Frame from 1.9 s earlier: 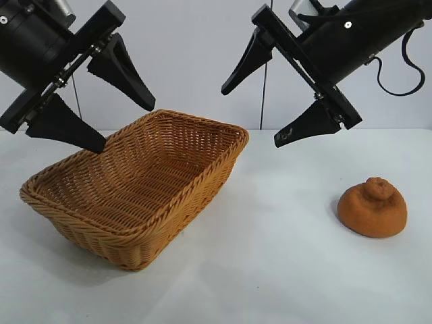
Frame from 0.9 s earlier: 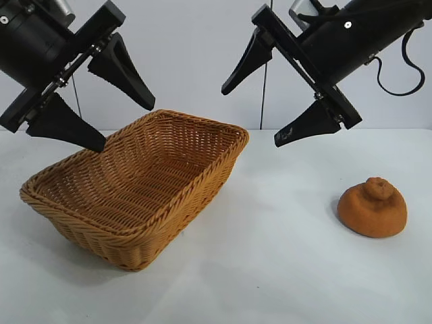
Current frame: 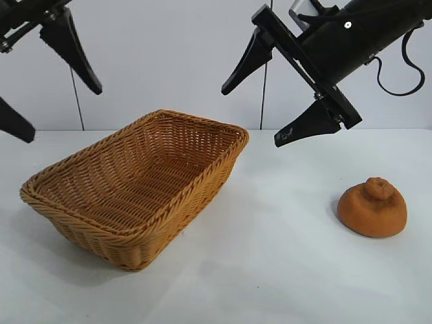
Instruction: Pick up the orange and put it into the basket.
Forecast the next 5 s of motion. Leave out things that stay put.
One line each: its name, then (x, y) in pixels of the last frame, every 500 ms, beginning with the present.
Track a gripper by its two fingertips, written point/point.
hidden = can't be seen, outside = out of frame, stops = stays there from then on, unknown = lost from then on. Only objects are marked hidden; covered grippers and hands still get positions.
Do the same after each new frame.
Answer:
wicker basket: (134, 188) (134, 188) (134, 188) (134, 188) (136, 188) (153, 187) (161, 160) (166, 156) (174, 166) (185, 192) (188, 205)
robot's left gripper: (49, 131)/(92, 102) (15, 177)/(66, 148) (24, 198)/(68, 167) (50, 247)/(90, 219) (60, 256)/(94, 232) (76, 245)/(82, 240) (73, 183)/(79, 179) (71, 162)/(77, 159) (75, 172)/(81, 171) (95, 204)/(101, 203) (88, 210)/(119, 201)

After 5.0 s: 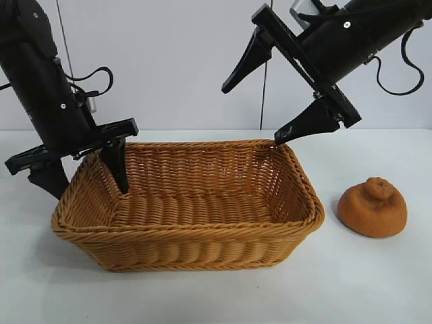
robot's left gripper: (87, 209)/(120, 199) (55, 147)/(93, 141) outside/(8, 148) outside outside stops
robot's right gripper: (234, 109)/(266, 140) (234, 109)/(266, 140) (233, 109)/(266, 140) (233, 110)/(265, 141) (233, 110)/(265, 142) (233, 111)/(265, 142) (233, 108)/(266, 140) (280, 125)/(321, 144) (369, 128)/(416, 133) (374, 157)/(419, 163) (348, 221)/(389, 229)

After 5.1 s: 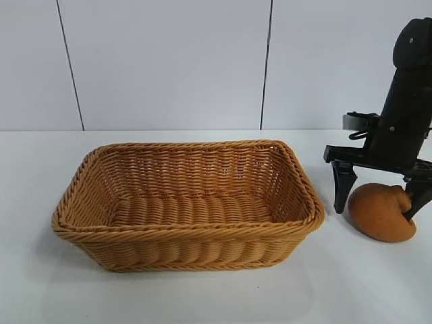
orange with knobbed top: (381, 212) (385, 175) (380, 105) (286, 95) (195, 142) (192, 192) (180, 201) (170, 207) stops
robot's right gripper: (350, 224)/(390, 231) (383, 194)/(387, 195) (387, 110)/(390, 111) (270, 99)/(274, 100) (189, 155)/(192, 156) (187, 203)/(193, 203) (171, 187)/(215, 187) (218, 102)/(260, 97) (313, 88)/(355, 85) (403, 88)/outside outside

